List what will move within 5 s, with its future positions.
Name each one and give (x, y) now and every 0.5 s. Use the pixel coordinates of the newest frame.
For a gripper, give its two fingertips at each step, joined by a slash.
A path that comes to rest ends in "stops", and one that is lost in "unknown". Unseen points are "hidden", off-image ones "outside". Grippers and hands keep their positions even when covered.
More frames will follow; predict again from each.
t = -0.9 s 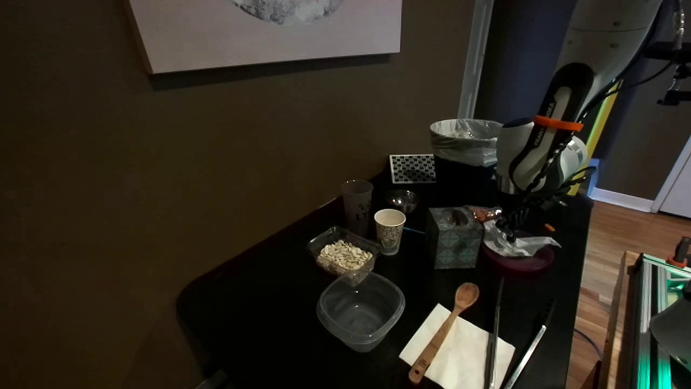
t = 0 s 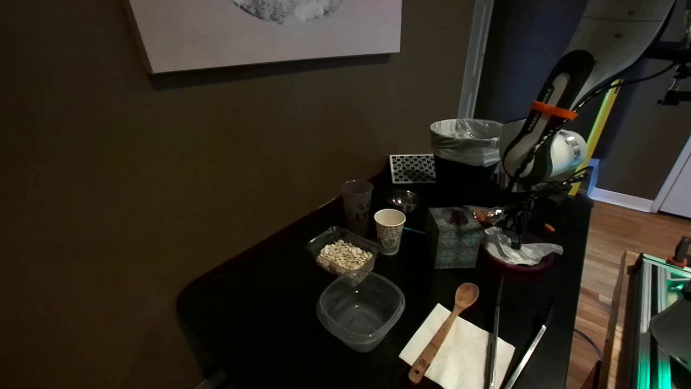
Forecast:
white tissue: (519, 246) (521, 244) (521, 243) (519, 242) (520, 245) (520, 245) (519, 245) (516, 243) (515, 234) (514, 211) (509, 196)
gripper: (516, 248)/(516, 248) (525, 237)/(525, 237) (523, 230)/(519, 235) (520, 214)/(508, 226) (517, 224)/(501, 235) (518, 236)/(501, 246) (519, 249)/(509, 255) (514, 244)/(514, 245) (514, 227)/(513, 227) (526, 193)/(526, 193) (523, 179)/(523, 179)

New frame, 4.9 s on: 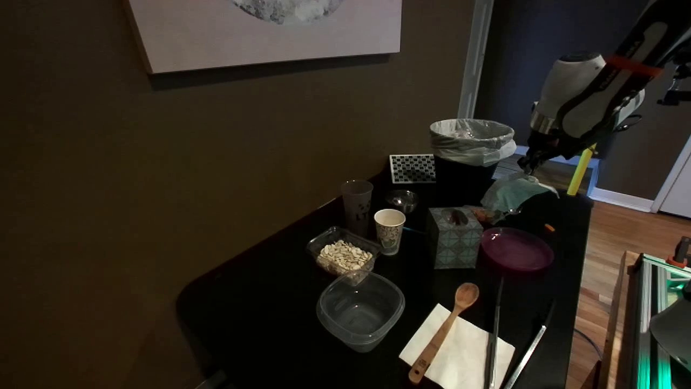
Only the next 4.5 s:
white tissue: (514, 194) (497, 201) (482, 202) (459, 200) (455, 202) (453, 217) stops
gripper: (527, 177)/(526, 178) (504, 186)/(504, 187) (485, 188)/(485, 188) (469, 184)/(469, 184) (480, 186)/(469, 190) (496, 194)/(477, 199) (518, 200)/(498, 205) (516, 188)/(497, 195) (521, 169)/(504, 177) (525, 151)/(509, 160)

